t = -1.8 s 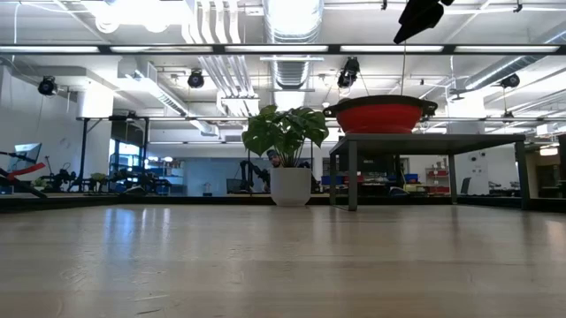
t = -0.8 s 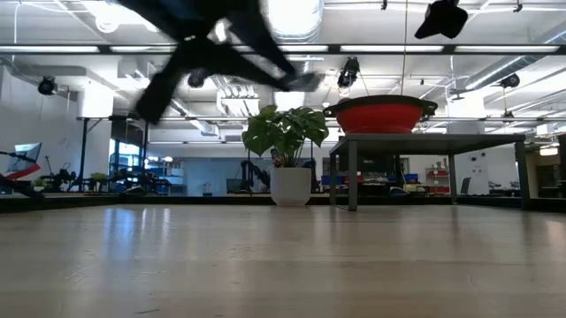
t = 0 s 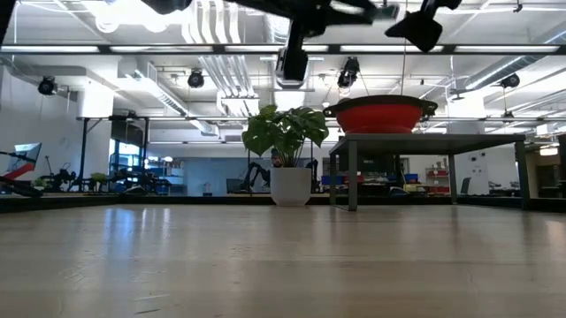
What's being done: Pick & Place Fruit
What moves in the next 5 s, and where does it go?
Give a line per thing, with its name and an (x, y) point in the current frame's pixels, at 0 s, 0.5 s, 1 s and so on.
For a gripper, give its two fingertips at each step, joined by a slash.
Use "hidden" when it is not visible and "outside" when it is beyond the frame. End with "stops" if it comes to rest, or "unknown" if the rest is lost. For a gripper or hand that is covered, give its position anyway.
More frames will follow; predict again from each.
grey knife: (383, 13) hidden hidden hidden hidden (427, 2) (426, 2) hidden (434, 15) (424, 33) (442, 63)
robot's left gripper: (368, 16)/(366, 23) outside outside outside outside outside/(404, 8) outside/(394, 27) outside/(417, 12) outside outside outside
robot's right gripper: outside/(389, 34) outside/(378, 18) outside/(378, 11) outside outside outside outside outside (404, 1)/(404, 5) (416, 30)/(417, 32) (448, 73)/(450, 73)

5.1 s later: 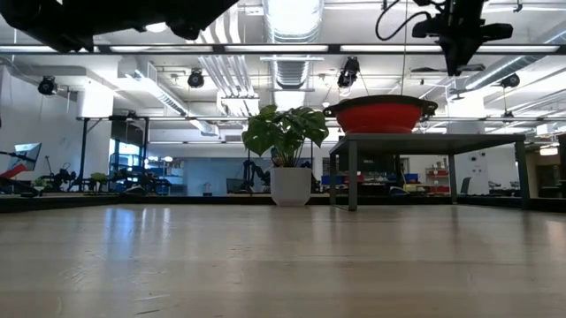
grey knife: (447, 69) (455, 93) (466, 111) (466, 120) (470, 131) stops
robot's left gripper: outside (242, 25)/(233, 8) (241, 39)/(231, 25) stops
robot's right gripper: (451, 76)/(454, 76) (458, 96)/(461, 95) (471, 114)/(474, 113) (470, 127)/(473, 126) (467, 127)/(475, 126) (464, 117)/(466, 117) (433, 57)/(433, 57) (405, 20)/(405, 20) (410, 57)/(410, 57) (431, 71)/(431, 71) (437, 55)/(437, 55)

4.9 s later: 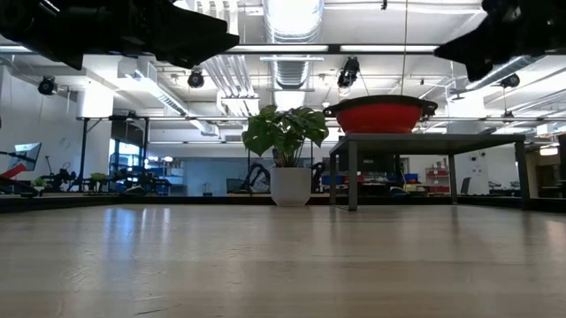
robot's left gripper: (241, 40)/(231, 26) (241, 40)/(231, 26) (241, 44)/(231, 30) (205, 42)/(190, 12) (152, 65)/(118, 37) (144, 80)/(107, 55) stops
robot's right gripper: (432, 50)/(432, 50) (443, 68)/(443, 68) (439, 103)/(439, 103) (438, 107)/(438, 107) (438, 107)/(438, 107) (438, 107)/(438, 107) (438, 110)/(438, 110) stops

